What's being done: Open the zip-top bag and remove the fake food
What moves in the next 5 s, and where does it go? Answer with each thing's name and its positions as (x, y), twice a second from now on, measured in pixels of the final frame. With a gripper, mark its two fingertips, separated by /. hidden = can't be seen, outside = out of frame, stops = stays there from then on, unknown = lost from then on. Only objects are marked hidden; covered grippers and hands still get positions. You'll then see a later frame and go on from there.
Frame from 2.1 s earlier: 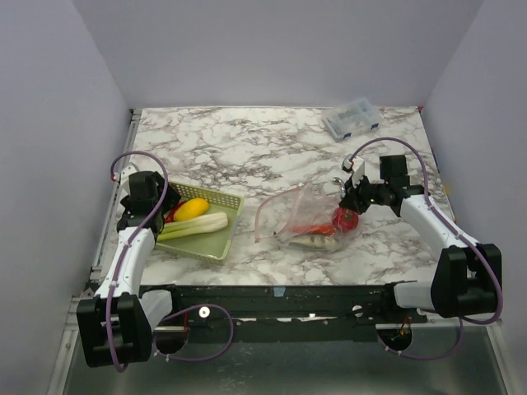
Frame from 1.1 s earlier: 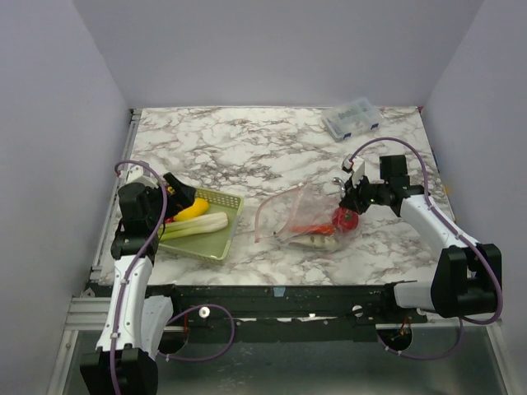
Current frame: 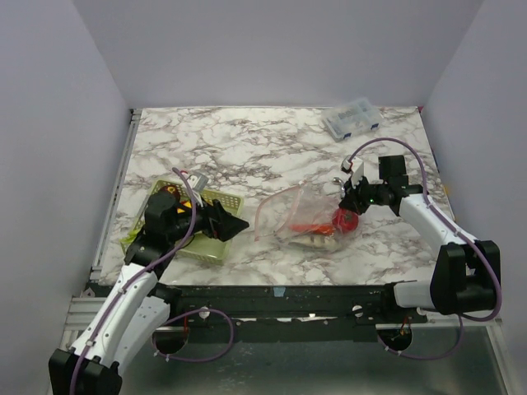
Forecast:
robot's left gripper: (232, 214)/(248, 222) (245, 216)/(262, 228) (256, 213)/(274, 226) (258, 206)/(275, 217) (267, 211)/(276, 219) (274, 213)/(279, 218) (284, 219)/(289, 223) (287, 218)/(293, 222) (291, 220)/(297, 225) (292, 225)/(297, 230) (293, 232)/(300, 239)
robot's right gripper: (340, 205)/(340, 204) (340, 205)/(340, 205) (340, 205)/(340, 205) (340, 205)/(340, 205) (340, 205)/(340, 205) (340, 205)/(340, 205) (340, 206)/(340, 206) (334, 213)/(337, 208) (329, 219)/(334, 207) stops

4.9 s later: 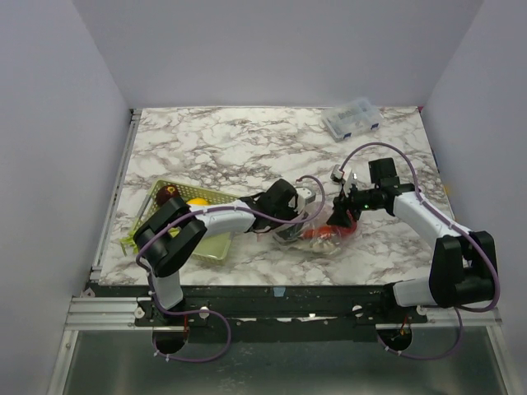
clear zip-top bag: (310, 225) (310, 225) (310, 226) (310, 226) (309, 226) (306, 226) (301, 228) stops
orange toy carrot: (315, 233) (317, 233) (311, 226) (304, 222) (295, 225) (293, 225) (294, 224) (296, 227) (297, 230) (295, 233) (290, 234)
red toy tomato: (344, 224) (346, 225) (346, 225) (346, 225) (345, 225) (343, 225) (334, 225) stops
grey toy fish: (314, 245) (316, 246) (317, 246) (317, 247) (315, 247) (312, 248) (306, 248) stops
robot's left gripper: (292, 231)/(299, 238) (294, 231)/(302, 239) (295, 233)/(298, 236) (289, 233)/(292, 236) (284, 234)/(286, 236) (280, 232)/(282, 235) (279, 232)/(282, 235) (278, 240)/(281, 243) (279, 243)/(281, 246) (279, 246)/(281, 249) (272, 248)/(275, 251)
robot's right gripper: (327, 222)/(332, 210) (327, 223)/(332, 211) (327, 223)/(332, 211) (327, 223)/(332, 211) (327, 223)/(332, 211) (326, 223)/(332, 211) (325, 226)/(331, 208) (324, 233)/(329, 210) (324, 224)/(327, 211) (326, 218)/(326, 217) (329, 212)/(329, 211)

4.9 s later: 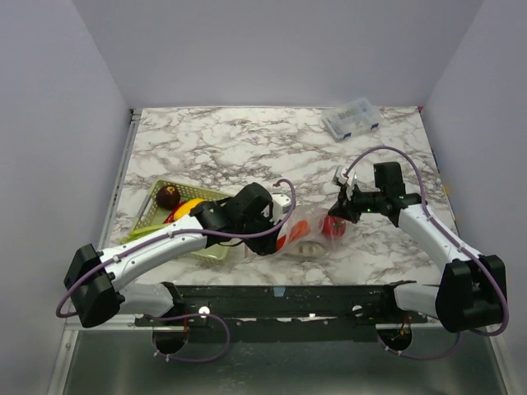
orange toy carrot: (291, 235) (284, 232) (268, 230) (257, 222) (237, 209) (224, 202) (212, 205) (202, 207) (203, 208) (207, 207) (215, 204)
robot's left gripper: (273, 249)/(276, 251) (265, 247)/(268, 250) (251, 246)/(255, 249) (239, 238)/(242, 241) (221, 227)/(225, 229) (215, 223)/(219, 224) (215, 223)/(219, 222) (209, 222)/(212, 219) (211, 220)/(213, 216) (215, 218)/(217, 213) (215, 220)/(220, 207)

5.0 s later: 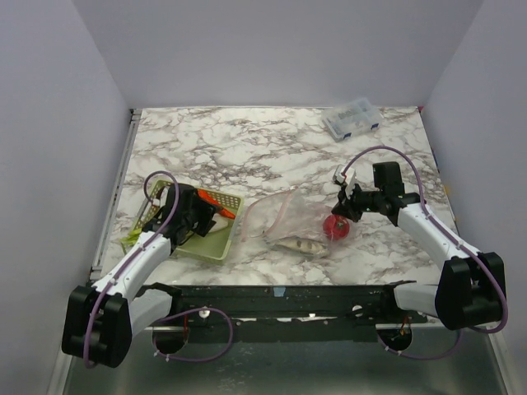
robot's left gripper: (215, 220)/(220, 207) (209, 217)/(221, 200) (213, 208)/(231, 200) (234, 215)/(250, 217) (243, 215)/(261, 222) (258, 217)/(270, 223) (264, 220)/(275, 226) (277, 223)/(287, 228) (275, 228)/(285, 233) stops
robot's right gripper: (332, 211)/(332, 210) (332, 211)/(332, 210) (332, 211)/(332, 210) (331, 213)/(331, 212) (330, 215)/(331, 215) (330, 217)/(330, 216) (329, 218)/(330, 217) (327, 222)/(329, 215) (344, 232)/(350, 205) (345, 240)/(349, 215) (342, 231)/(342, 230)

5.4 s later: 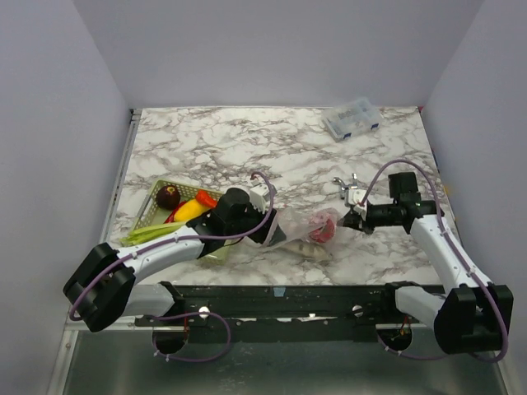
clear zip-top bag: (299, 231) (305, 227) (307, 229) (306, 233) (308, 234) stops
red toy tomato: (322, 229) (325, 221) (323, 226) (321, 231) (321, 230) (322, 230) (320, 231) (318, 232) (316, 233) (312, 234) (309, 236)
grey toy fish: (304, 249) (319, 242) (318, 246) (314, 252) (315, 253) (317, 253) stops
robot's left gripper: (277, 230)/(286, 237) (279, 230)/(288, 236) (284, 229)/(293, 233) (287, 232)/(297, 236) (295, 233)/(305, 237) (301, 236)/(316, 238) (301, 235)/(318, 234) (304, 235)/(322, 233) (309, 233)/(327, 228) (311, 232)/(327, 228) (304, 234)/(321, 231)
robot's right gripper: (337, 223)/(337, 223) (336, 214)/(336, 213) (339, 223)/(340, 221) (341, 231)/(347, 203) (341, 236)/(340, 215) (333, 234)/(333, 228) (330, 235)/(330, 232) (329, 235)/(329, 233) (328, 236)/(328, 235) stops

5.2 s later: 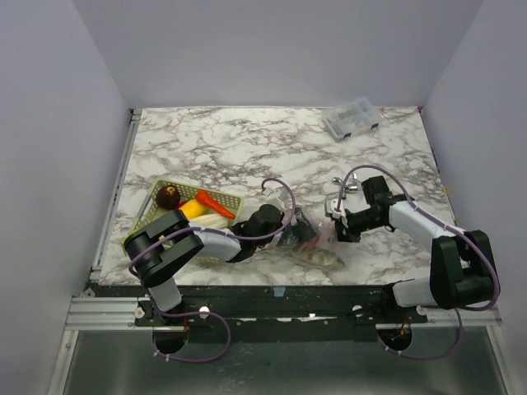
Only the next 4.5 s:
red toy tomato: (307, 236) (300, 236) (294, 237) (288, 239) (279, 244) (270, 245) stops
robot's left gripper: (302, 233)/(319, 231) (294, 234)/(312, 235) (287, 237)/(305, 240) (282, 238)/(300, 241) (273, 241)/(291, 246) (263, 243)/(283, 248) (261, 243)/(280, 249) (264, 243)/(283, 250) (269, 242)/(289, 249) (272, 244)/(292, 251)
robot's right gripper: (328, 240)/(328, 239) (332, 240)/(332, 239) (333, 240)/(333, 238) (335, 238)/(335, 236) (345, 232)/(345, 230) (345, 233)/(345, 231) (346, 245)/(345, 220) (349, 233)/(348, 202) (313, 242)/(306, 217) (306, 221)/(306, 221)

